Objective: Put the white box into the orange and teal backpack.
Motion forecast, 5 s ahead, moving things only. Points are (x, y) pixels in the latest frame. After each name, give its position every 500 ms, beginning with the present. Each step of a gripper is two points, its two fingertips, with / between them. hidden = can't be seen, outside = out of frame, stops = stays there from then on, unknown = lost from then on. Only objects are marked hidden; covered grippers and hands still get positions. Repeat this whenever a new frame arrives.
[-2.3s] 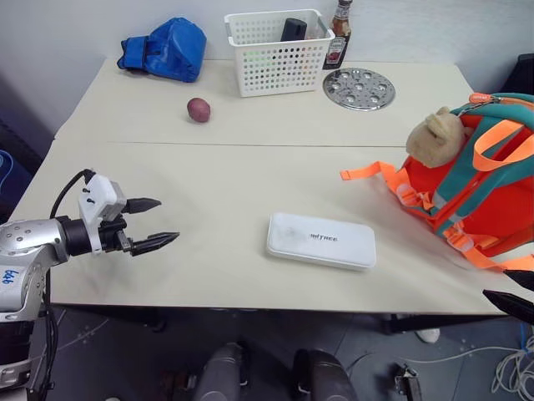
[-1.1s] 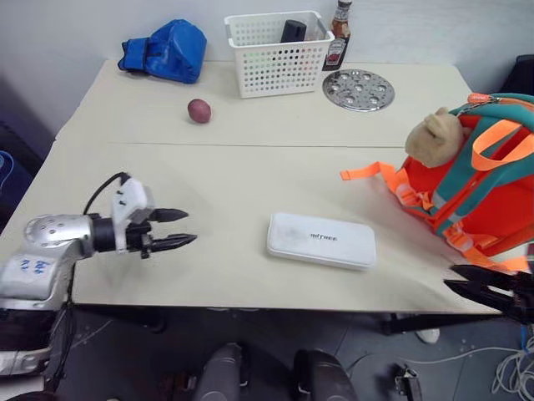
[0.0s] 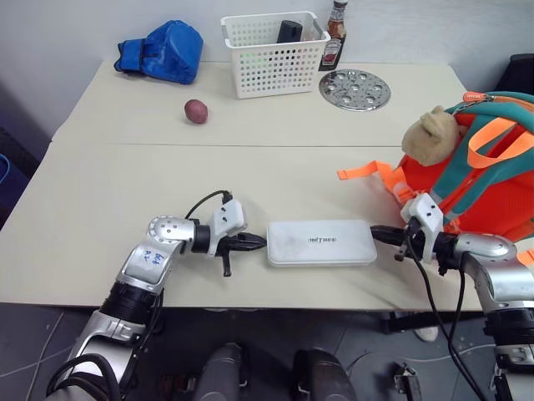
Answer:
white box: (321, 243) (317, 244) (316, 244) (313, 244) (308, 244) (307, 240) (308, 234) (296, 213) (276, 183) (263, 162) (243, 158)
orange and teal backpack: (480, 177) (480, 177) (480, 177) (477, 175) (475, 174) (478, 176) (479, 176) (479, 176) (479, 176) (479, 174) (472, 168)
beige plush zipper charm: (431, 137) (431, 137) (431, 137) (428, 136) (426, 136) (430, 137) (431, 137) (431, 137) (431, 137) (433, 134) (423, 123)
left gripper: (265, 241)/(267, 244) (249, 244)/(252, 244) (263, 243)/(269, 236) (272, 240)/(280, 230) (264, 240)/(271, 232) (284, 247)/(289, 240) (290, 241)/(294, 235) (277, 222)/(281, 216) (255, 197)/(259, 190) (242, 180)/(245, 172) (226, 175)/(229, 168)
right gripper: (368, 228)/(367, 232) (366, 235)/(365, 238) (366, 239)/(366, 242) (364, 240)/(364, 244) (360, 243)/(360, 246) (360, 244)/(360, 247) (360, 246)/(359, 250) (396, 240)/(386, 245) (456, 227)/(432, 235) (472, 193)/(438, 201) (439, 167)/(408, 172)

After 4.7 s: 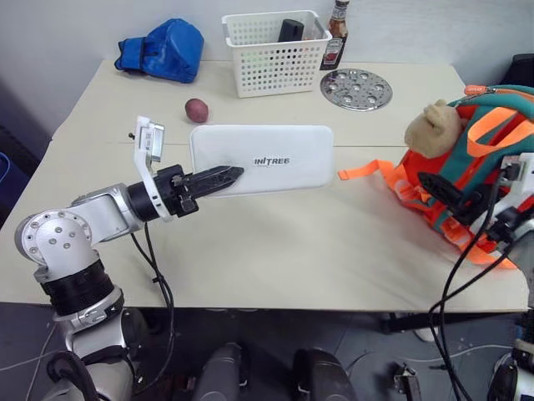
white box: (262, 160) (230, 157) (207, 133) (217, 119) (233, 160) (264, 172) hidden hidden hidden hidden hidden
orange and teal backpack: (479, 171) (467, 166) (414, 175) (376, 191) (368, 193) (370, 193) (369, 191) (358, 190) (357, 188) (355, 186) (351, 187)
beige plush zipper charm: (434, 130) (416, 119) (327, 161) (308, 193) (303, 201) (297, 202) (292, 193) (285, 195) (272, 188) (258, 176) (236, 168)
left gripper: (241, 177)/(244, 170) (216, 174)/(219, 166) (192, 151)/(194, 144) (191, 143)/(193, 135) (212, 171)/(210, 182) (244, 176)/(242, 193) (320, 181)/(317, 196) (279, 158)/(282, 199) (277, 163)/(280, 205) (268, 159)/(272, 199) (240, 155)/(244, 182)
right gripper: (452, 166)/(418, 174) (431, 168)/(400, 171) (370, 211)/(353, 230) (362, 237)/(349, 258) (359, 239)/(347, 260) (359, 238)/(346, 259) (352, 237)/(340, 258) (339, 233)/(326, 253) (332, 229)/(319, 248) stops

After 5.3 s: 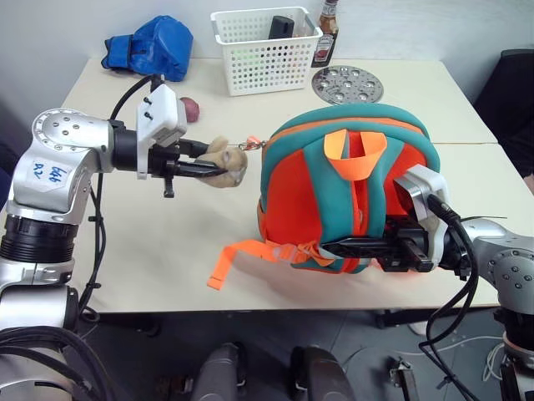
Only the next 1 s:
beige plush zipper charm: (222, 164) (237, 219) (233, 216)
left gripper: (224, 153)/(228, 171) (241, 210)/(242, 226) (236, 206)/(239, 225)

